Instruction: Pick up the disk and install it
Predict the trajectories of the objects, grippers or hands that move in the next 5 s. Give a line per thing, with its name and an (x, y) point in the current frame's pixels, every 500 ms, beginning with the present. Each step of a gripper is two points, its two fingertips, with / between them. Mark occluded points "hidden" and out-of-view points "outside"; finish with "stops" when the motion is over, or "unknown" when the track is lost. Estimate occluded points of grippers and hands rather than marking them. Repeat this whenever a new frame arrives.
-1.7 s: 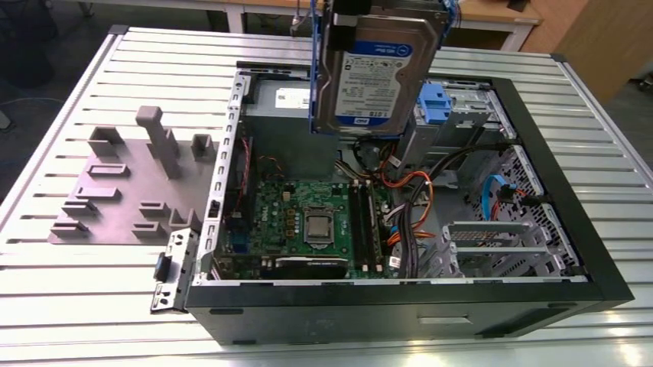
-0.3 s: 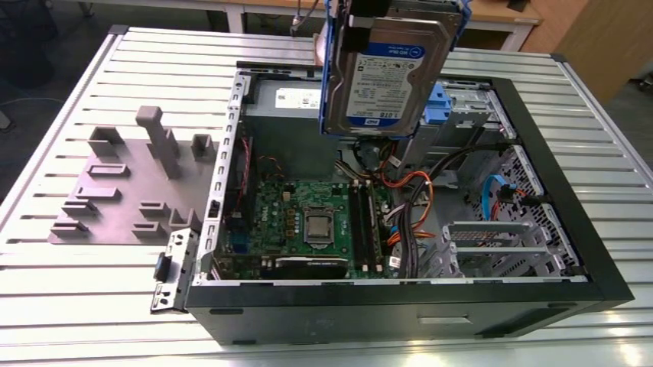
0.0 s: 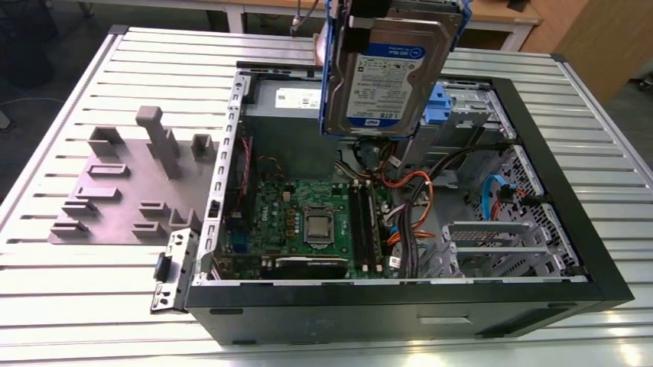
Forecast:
hard drive in blue caddy: (387, 68) (388, 76) (391, 84) (392, 89) (392, 89) (393, 89) (397, 91) (401, 93) (405, 96) (410, 96) (410, 96)
gripper: (353, 33)/(356, 50) (355, 41)/(357, 60) (356, 50)/(359, 70) (356, 52)/(359, 72) (356, 53)/(359, 72) (356, 53)/(359, 73) (357, 57)/(360, 77) (359, 59)/(361, 79) (366, 60)/(370, 80) (373, 60)/(377, 80) (373, 60)/(377, 80)

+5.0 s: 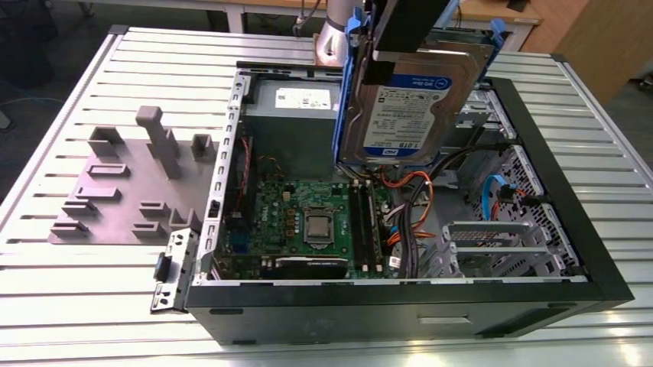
hard drive in blue caddy: (410, 96) (411, 100) (412, 105) (414, 111) (421, 112) (429, 114) (438, 116) (441, 123) (443, 128) stops
gripper: (373, 60)/(377, 80) (374, 63)/(378, 83) (375, 71)/(379, 92) (377, 76)/(381, 97) (385, 77)/(389, 99) (398, 79)/(403, 100) (402, 82)/(408, 104) (405, 91)/(410, 113) (405, 95)/(411, 118) stops

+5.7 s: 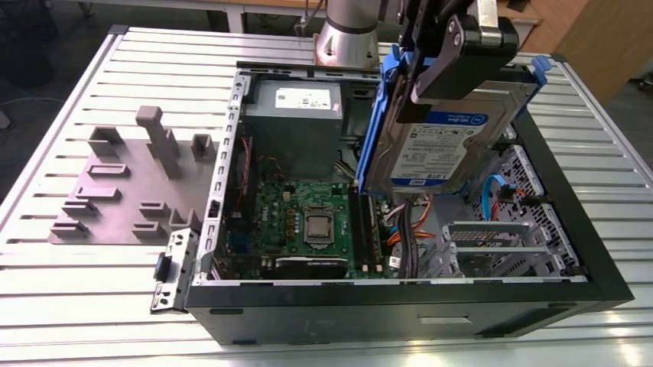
hard drive in blue caddy: (442, 127) (444, 131) (452, 135) (465, 140) (477, 149) (491, 158) (501, 165) (509, 170) (516, 173) (523, 175) (531, 177)
gripper: (405, 93)/(411, 116) (406, 96)/(412, 120) (417, 102)/(423, 126) (433, 107)/(441, 132) (445, 116)/(454, 141) (458, 124)/(467, 150) (468, 132)/(478, 158) (479, 137)/(489, 163) (489, 141)/(499, 167) (499, 145)/(510, 171) (509, 148)/(521, 173)

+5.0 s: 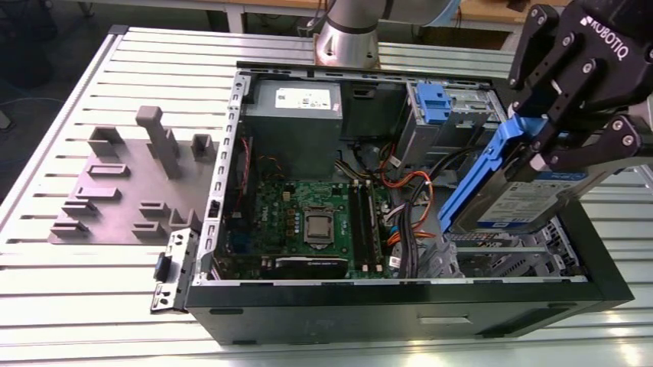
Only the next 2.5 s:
gripper: (509, 148)/(521, 173) (510, 148)/(521, 174) (513, 150)/(524, 175) (518, 152)/(529, 177) (519, 155)/(531, 180) (518, 158)/(530, 183)

